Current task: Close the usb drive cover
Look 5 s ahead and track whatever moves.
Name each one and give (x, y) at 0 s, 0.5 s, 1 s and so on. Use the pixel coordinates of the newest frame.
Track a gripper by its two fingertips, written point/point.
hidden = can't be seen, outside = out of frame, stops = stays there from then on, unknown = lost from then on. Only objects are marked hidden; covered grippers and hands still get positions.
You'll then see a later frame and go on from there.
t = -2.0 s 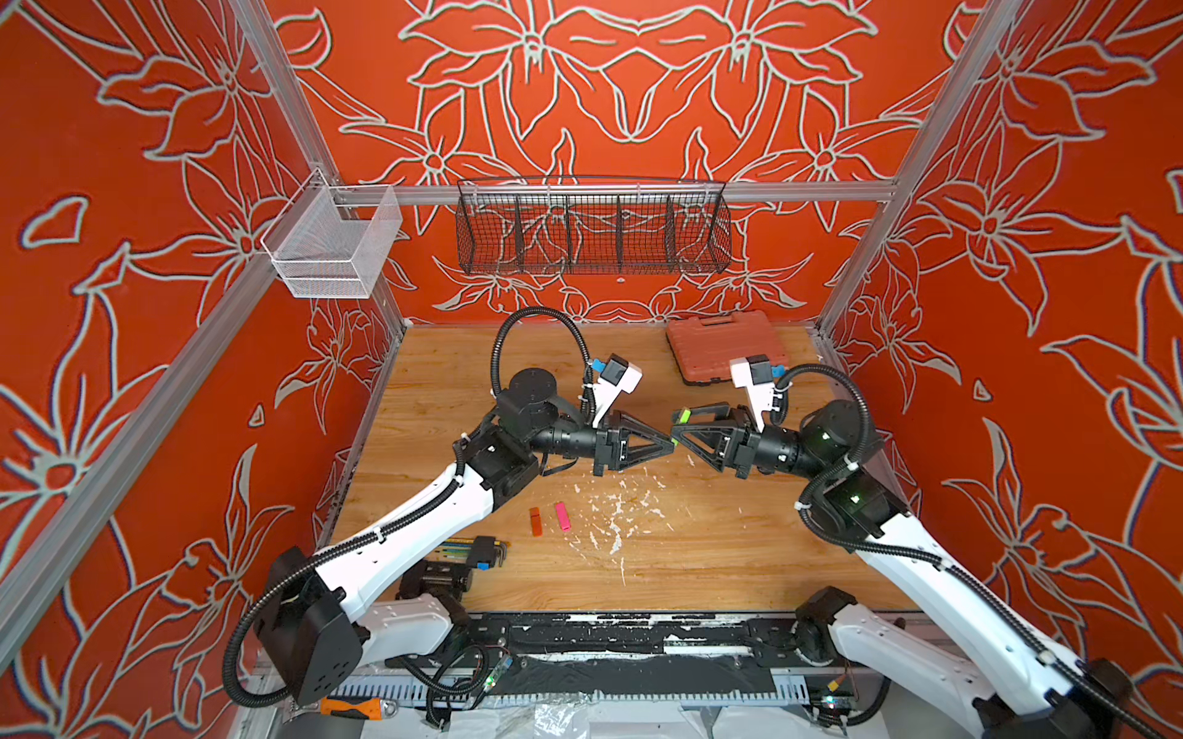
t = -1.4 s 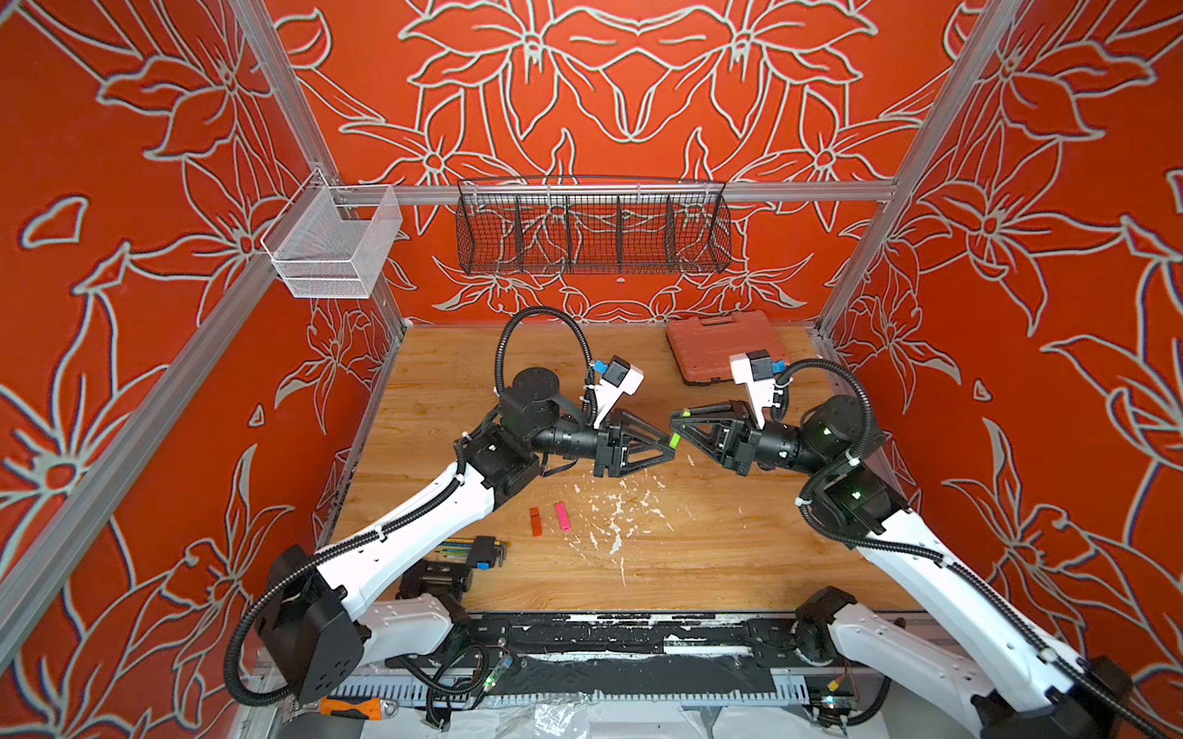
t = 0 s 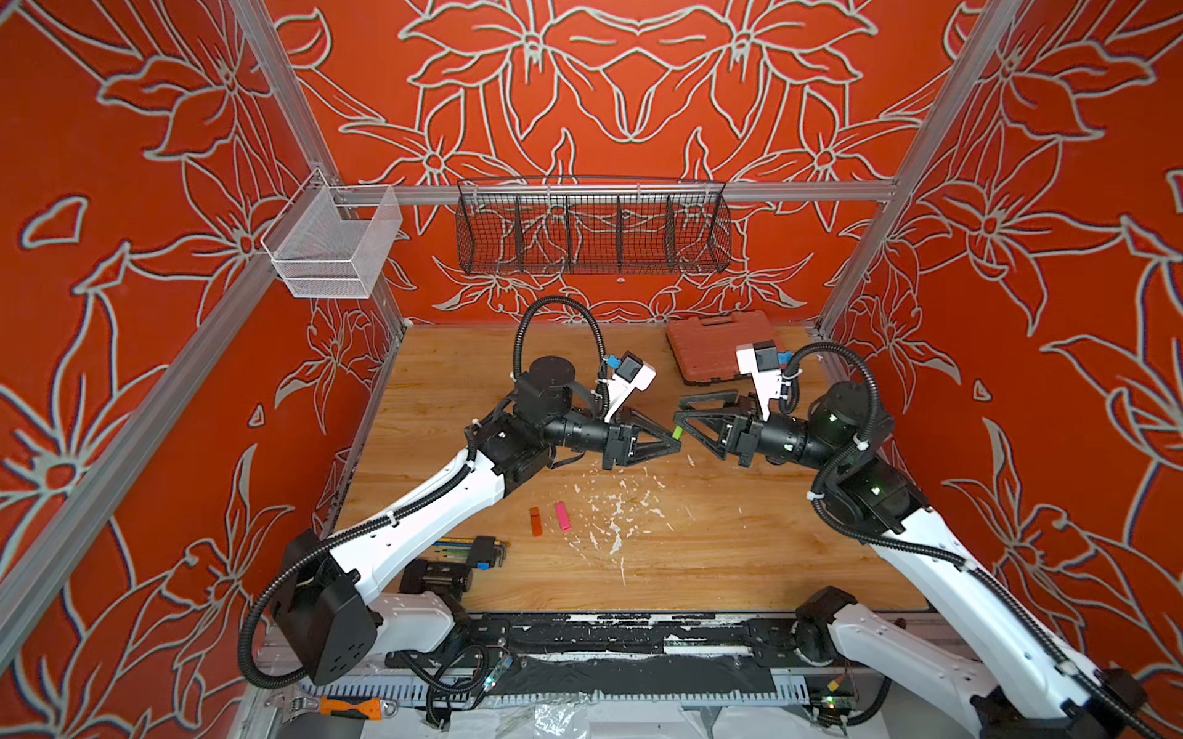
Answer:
green USB drive: (680, 425) (681, 426) (682, 429) (681, 432) (682, 428) (683, 412) (705, 371) (747, 329) (756, 344) hidden hidden
left gripper: (678, 443)/(678, 449) (679, 445)/(679, 450) (680, 447)/(680, 453) (680, 447)/(680, 453) (681, 441)/(681, 447) (685, 427)/(685, 433) (686, 406)/(686, 411) (665, 399)/(665, 405) (626, 432)/(623, 441) (602, 430)/(596, 449) (599, 432)/(594, 451)
right gripper: (678, 401)/(677, 418) (677, 403)/(675, 416) (677, 402)/(674, 413) (674, 403)/(672, 409) (675, 398)/(674, 404) (678, 385)/(678, 391) (677, 399)/(677, 404) (700, 418)/(700, 424) (744, 372)/(744, 380) (739, 348)/(740, 364) (735, 328)/(737, 342)

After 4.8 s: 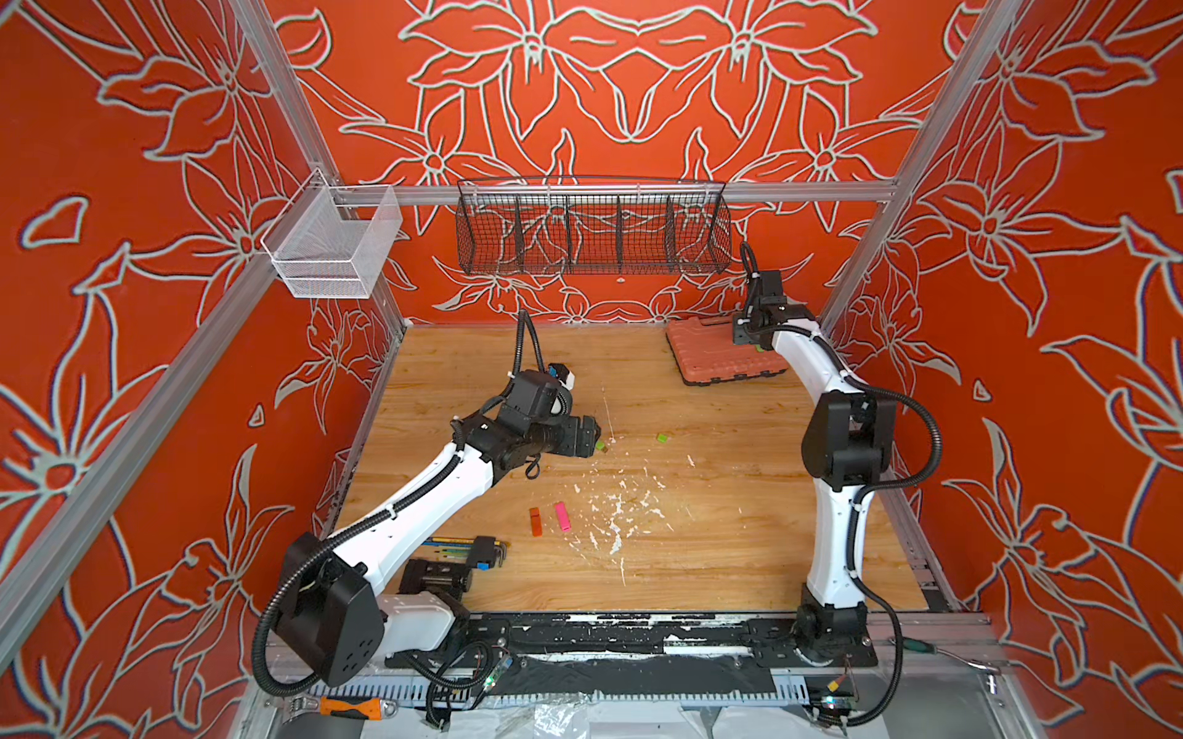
left gripper: (599, 430)/(593, 451) (601, 434)/(595, 452) (601, 434)/(595, 453) (601, 434)/(595, 453) (596, 430)/(591, 450) (598, 426)/(593, 446) (617, 416)/(610, 435) (628, 421)/(618, 438) (633, 429)/(622, 446) (626, 449)/(616, 466) (620, 455)/(610, 471)
right gripper: (734, 327)/(736, 342) (737, 330)/(739, 343) (744, 332)/(745, 345) (743, 336)/(745, 347) (734, 360)/(736, 368) (728, 419)/(728, 426) (726, 493)/(726, 500) (721, 512)/(722, 520) (721, 497)/(724, 512) stops

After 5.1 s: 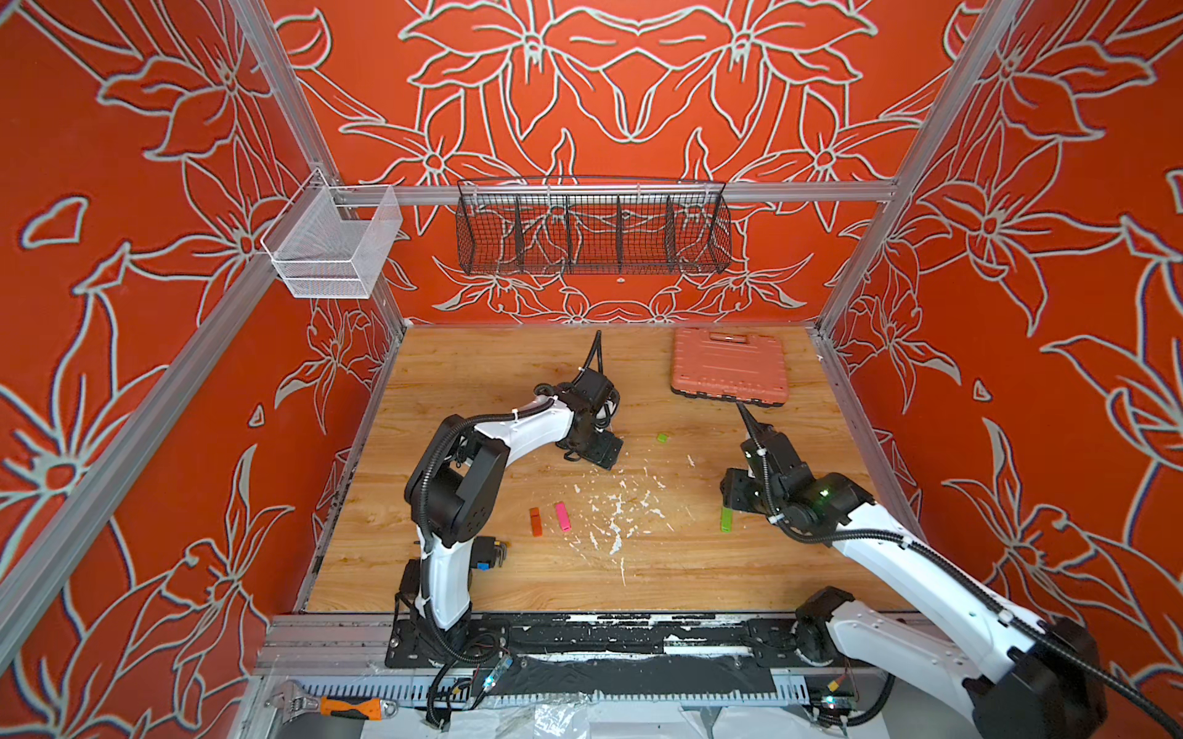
left gripper: (619, 453)/(610, 469) (631, 458)/(624, 473) (617, 460)/(612, 471) (603, 456)/(593, 458) (599, 460)/(591, 462) stops
right gripper: (723, 488)/(726, 506) (721, 485)/(724, 503) (710, 480)/(713, 497) (691, 460)/(695, 477) (664, 432)/(665, 449) (653, 426)/(655, 441) (642, 420)/(644, 435) (641, 425)/(644, 441) (645, 431)/(651, 447) stops

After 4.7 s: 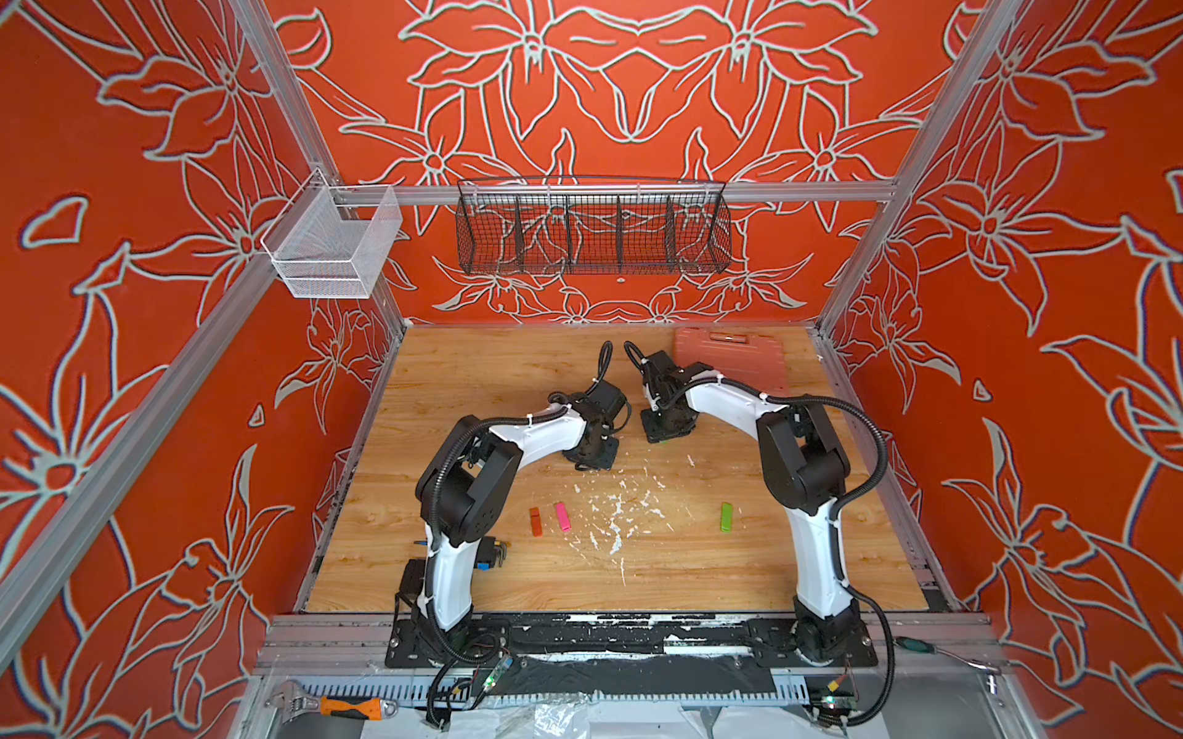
right gripper: (645, 429)/(651, 442) (648, 435)/(652, 449) (650, 442)/(652, 457) (649, 441)/(653, 455) (647, 438)/(653, 452) (642, 439)/(646, 453) (643, 443)/(646, 457) (654, 447)/(656, 460) (659, 447)/(662, 456) (661, 448)/(664, 456) (661, 438)/(664, 445)

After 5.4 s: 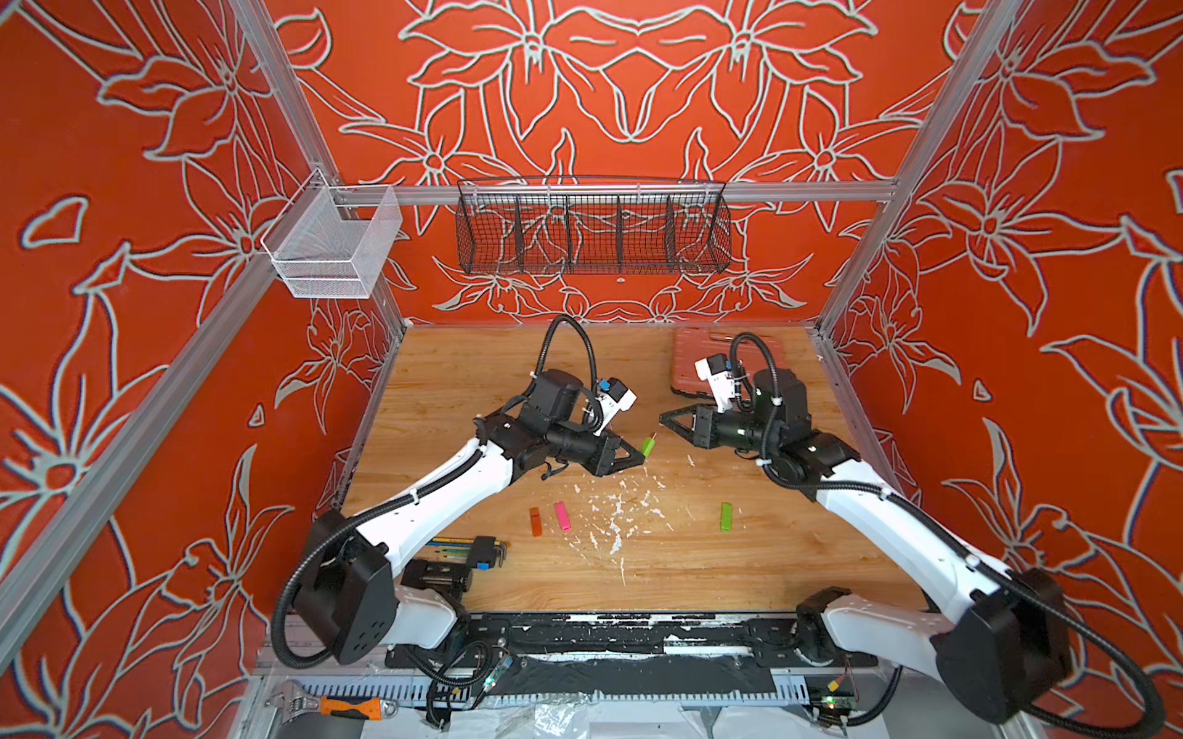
green USB drive: (649, 447) (655, 427) (658, 423) (660, 423) (660, 423) (660, 423) (660, 423) (662, 422) (666, 416) stops
left gripper: (645, 456)/(643, 462) (651, 441)/(651, 447) (654, 436)/(654, 442) (656, 438)/(656, 443) (656, 438)/(656, 443) (655, 438)/(655, 443) (654, 438)/(654, 443) (656, 436)/(656, 441) (661, 429)/(661, 435) stops
right gripper: (660, 416)/(660, 421) (675, 400)/(675, 406) (673, 392)/(673, 397) (669, 392)/(669, 397) (668, 394)/(668, 400) (669, 397)/(669, 402) (669, 397)/(669, 403) (670, 397)/(670, 403) (673, 402)/(673, 407) (677, 404)/(676, 416) (676, 394)/(669, 415)

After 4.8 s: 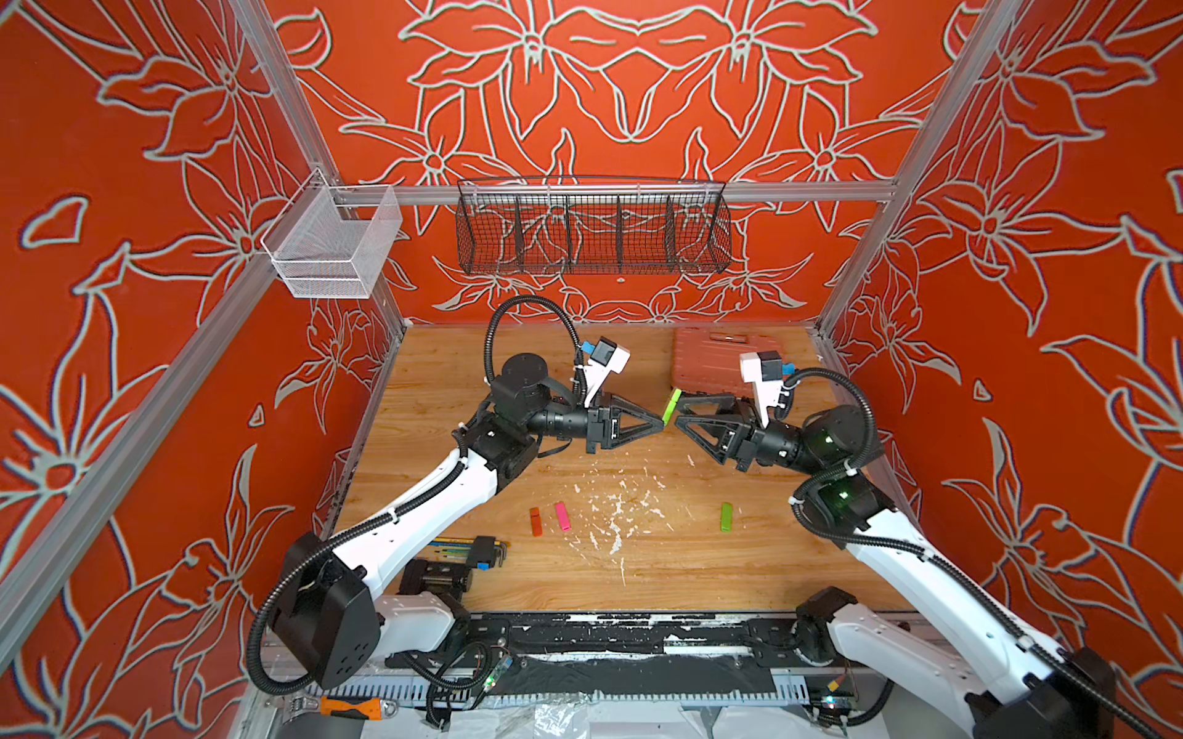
green USB drive: (669, 410) (669, 410) (669, 412) (669, 409) (669, 408) (671, 408) (672, 410) (675, 410) (676, 410) (677, 410) (693, 386)
left gripper: (664, 423)/(664, 429) (664, 423)/(664, 429) (664, 423)/(665, 431) (665, 415)/(669, 432) (668, 415)/(674, 434) (676, 419)/(678, 428) (678, 421)/(678, 428) (678, 423)/(678, 430) (678, 424)/(678, 430) (678, 425)/(678, 430) (697, 397)/(697, 403)
right gripper: (680, 401)/(677, 421) (671, 388)/(662, 408) (665, 389)/(665, 403) (664, 392)/(665, 403) (662, 392)/(665, 403) (665, 396)/(667, 404) (670, 388)/(669, 406) (672, 380)/(669, 399) (670, 384)/(668, 397) (667, 388)/(667, 395) (688, 364)/(688, 369)

